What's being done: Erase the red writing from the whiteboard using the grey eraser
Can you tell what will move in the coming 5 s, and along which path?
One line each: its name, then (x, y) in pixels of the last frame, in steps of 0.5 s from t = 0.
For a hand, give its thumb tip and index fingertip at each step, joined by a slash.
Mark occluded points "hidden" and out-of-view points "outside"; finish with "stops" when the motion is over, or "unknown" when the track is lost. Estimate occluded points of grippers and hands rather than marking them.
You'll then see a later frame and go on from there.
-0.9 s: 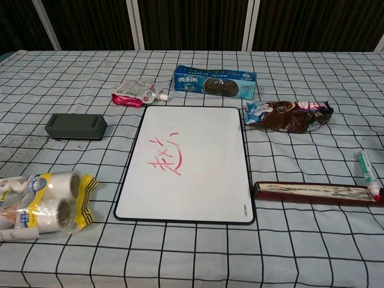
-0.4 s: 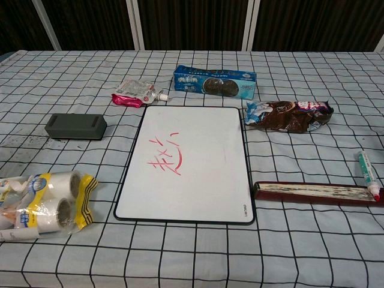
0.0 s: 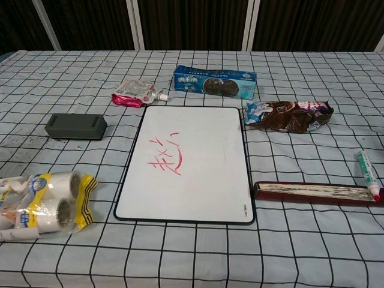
grey eraser: (76, 126) (76, 126) (76, 126) (76, 126) (76, 126) (76, 126) (76, 126) (76, 127) (77, 125) (104, 98) (145, 94)
left robot hand: outside outside outside (20, 120)/(45, 77) (40, 128)/(61, 93) (56, 132)/(71, 104) (61, 136)/(73, 112) (63, 137)/(73, 115) (64, 134)/(75, 114) (87, 108)/(101, 86) (129, 102)/(141, 81)

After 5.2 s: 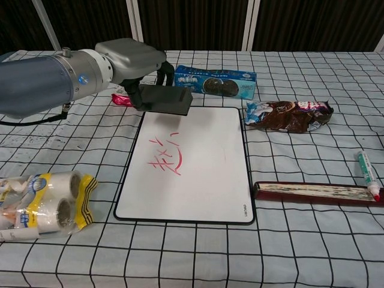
grey eraser: (163, 100) (172, 116) (175, 131) (171, 150) (168, 163) (167, 144) (155, 121) (121, 100) (40, 92) (37, 113) (39, 127)
left robot hand: (149, 107)/(160, 86) (159, 123)/(168, 103) (160, 138)/(172, 117) (154, 157)/(169, 135) (151, 169)/(167, 147) (152, 152)/(165, 129) (142, 130)/(153, 109) (107, 110)/(118, 88) (24, 103)/(38, 80) (23, 123)/(37, 102) (13, 132)/(55, 88)

